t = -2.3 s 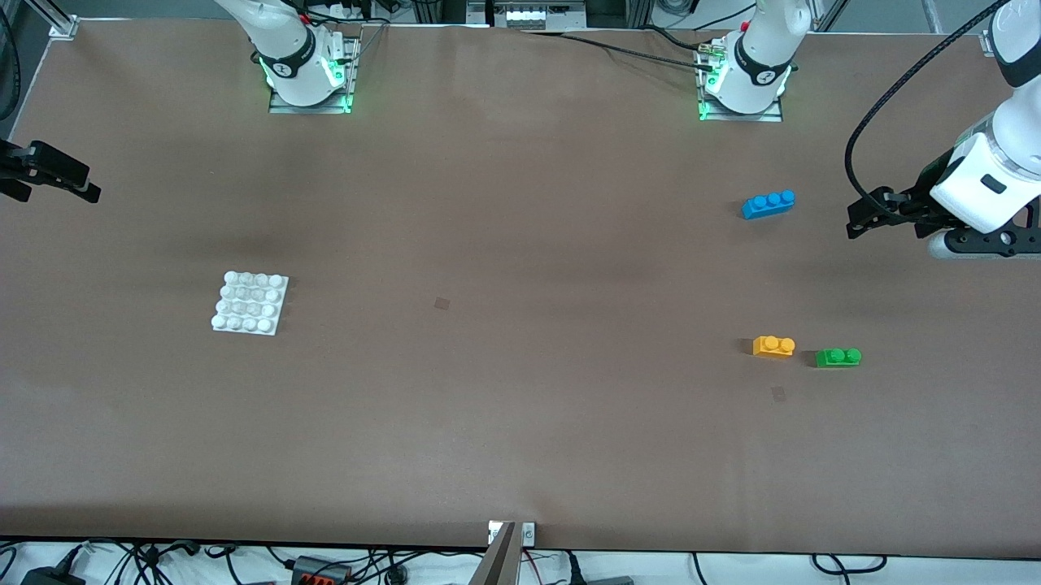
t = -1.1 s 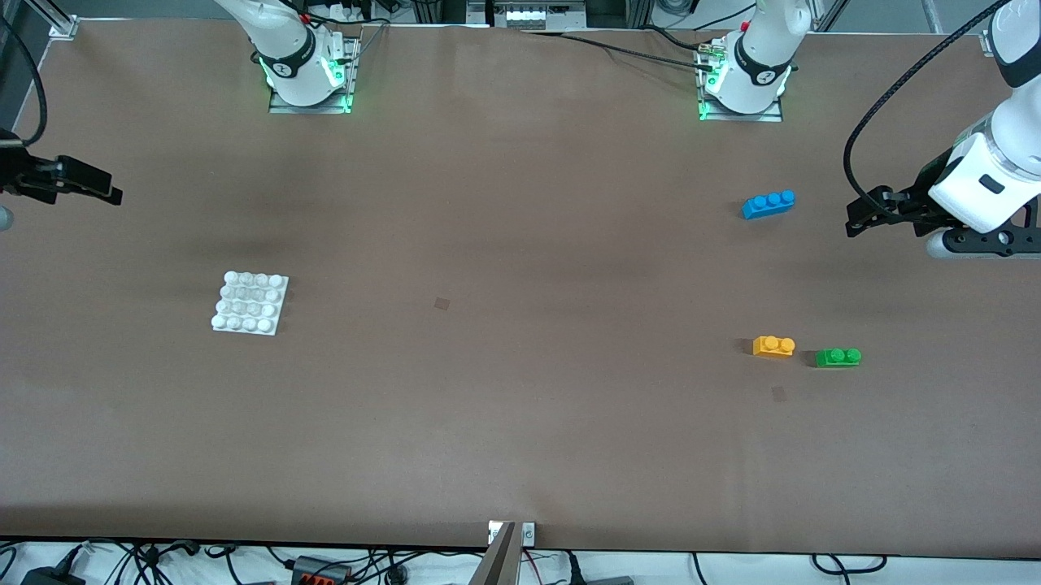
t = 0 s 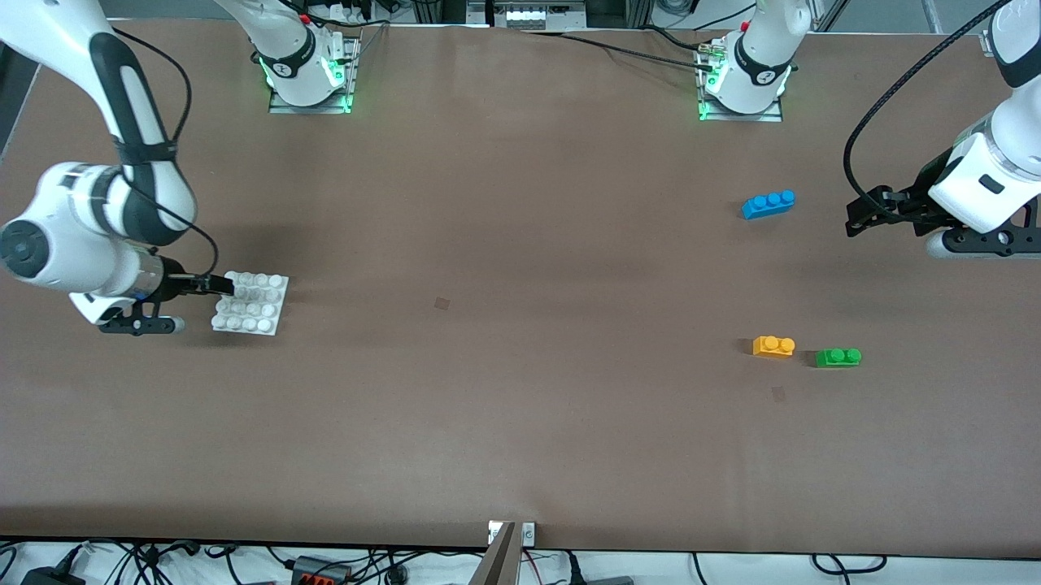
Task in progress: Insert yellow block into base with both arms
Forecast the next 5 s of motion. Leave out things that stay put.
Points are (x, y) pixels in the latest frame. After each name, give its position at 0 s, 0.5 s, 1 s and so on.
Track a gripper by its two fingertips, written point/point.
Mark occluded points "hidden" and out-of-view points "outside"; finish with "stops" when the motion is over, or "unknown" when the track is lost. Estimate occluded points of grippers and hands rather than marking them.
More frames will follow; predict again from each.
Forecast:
white studded base: (250, 302) (250, 302) (250, 302) (250, 302) (265, 302) (299, 300) (384, 297) (389, 298) (394, 299) (398, 300) (427, 298)
robot's left gripper: (849, 231)/(911, 231) (842, 239)/(903, 238) (806, 287)/(858, 287) (781, 324)/(829, 323) stops
robot's right gripper: (186, 291)/(230, 292) (207, 301)/(248, 302) (210, 303)/(246, 305) (215, 304)/(239, 305) (216, 304)/(240, 305) (268, 305)/(293, 301) (358, 306)/(382, 301) (362, 306)/(385, 301) stops

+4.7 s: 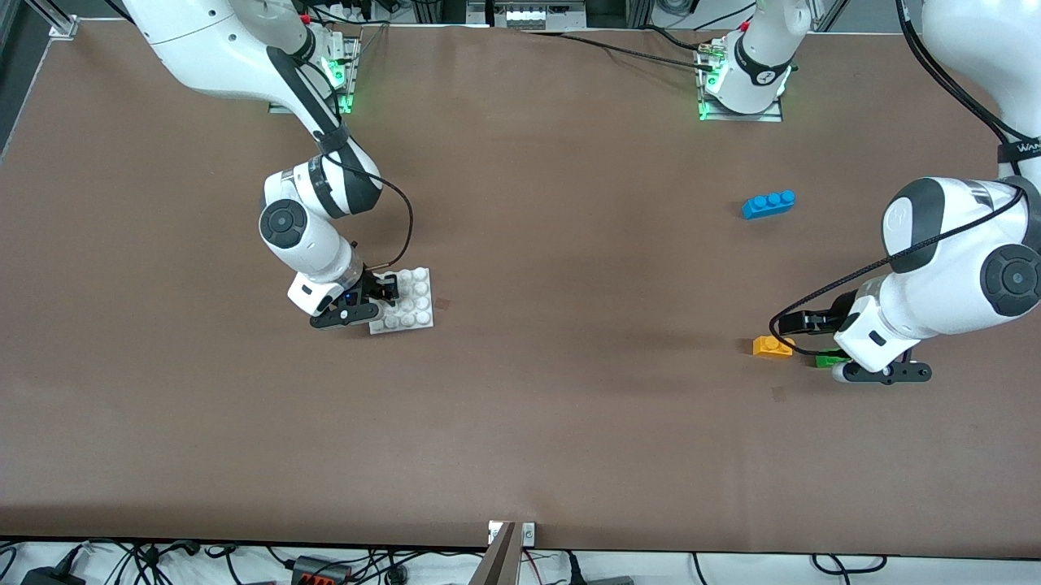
white studded base: (400, 301) (449, 296) (497, 291) (540, 283) (576, 280) stops
yellow block: (773, 346) (773, 346) (773, 346) (773, 346) (773, 346) (773, 346) (773, 346) (773, 346) (773, 346) (749, 343) (655, 297)
robot's left gripper: (781, 330)/(830, 330) (781, 330)/(830, 330) (781, 330)/(830, 330) (781, 350)/(830, 350) (774, 366)/(820, 370) (756, 353)/(800, 359) (749, 345)/(792, 351) (752, 344)/(795, 351) (756, 344)/(790, 349) (741, 343)/(771, 349) (644, 293)/(677, 298)
robot's right gripper: (367, 308)/(390, 303) (421, 305)/(444, 301) (466, 297)/(489, 293) (512, 286)/(534, 284) (547, 282)/(570, 281) (494, 273)/(541, 274) (294, 239)/(351, 237) (109, 199)/(176, 193) (49, 193)/(114, 196) stops

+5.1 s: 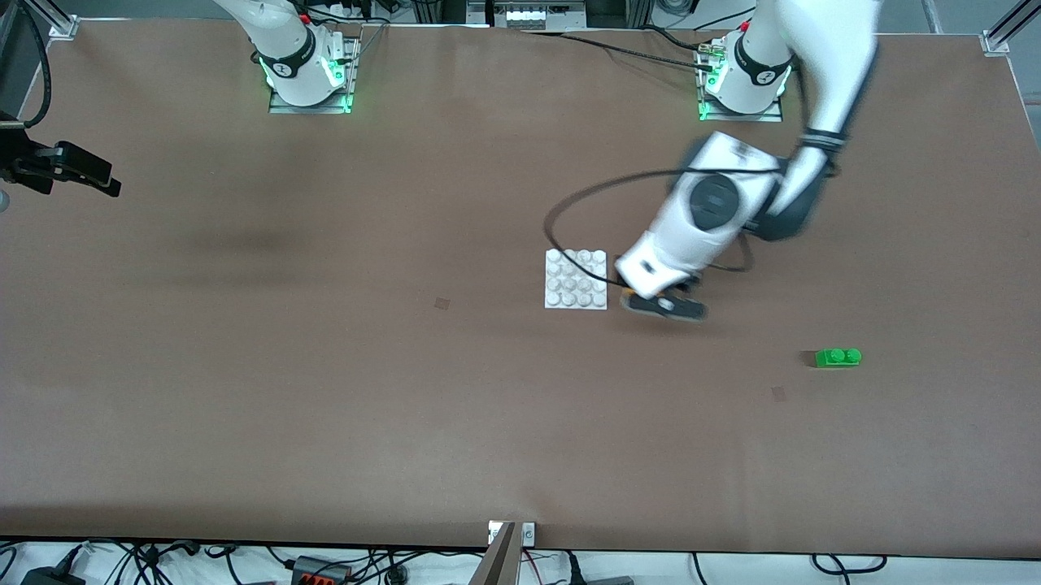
yellow block: (639, 289) hidden (582, 269) stops
robot's left gripper: (625, 283)/(658, 288) (563, 268)/(594, 271) (563, 272)/(594, 276) (562, 267)/(592, 270) (561, 265)/(591, 269) (564, 262)/(594, 265) (564, 263)/(604, 267) (673, 296)/(721, 293) (807, 272)/(861, 267) (830, 241)/(888, 238) (824, 228)/(883, 227)

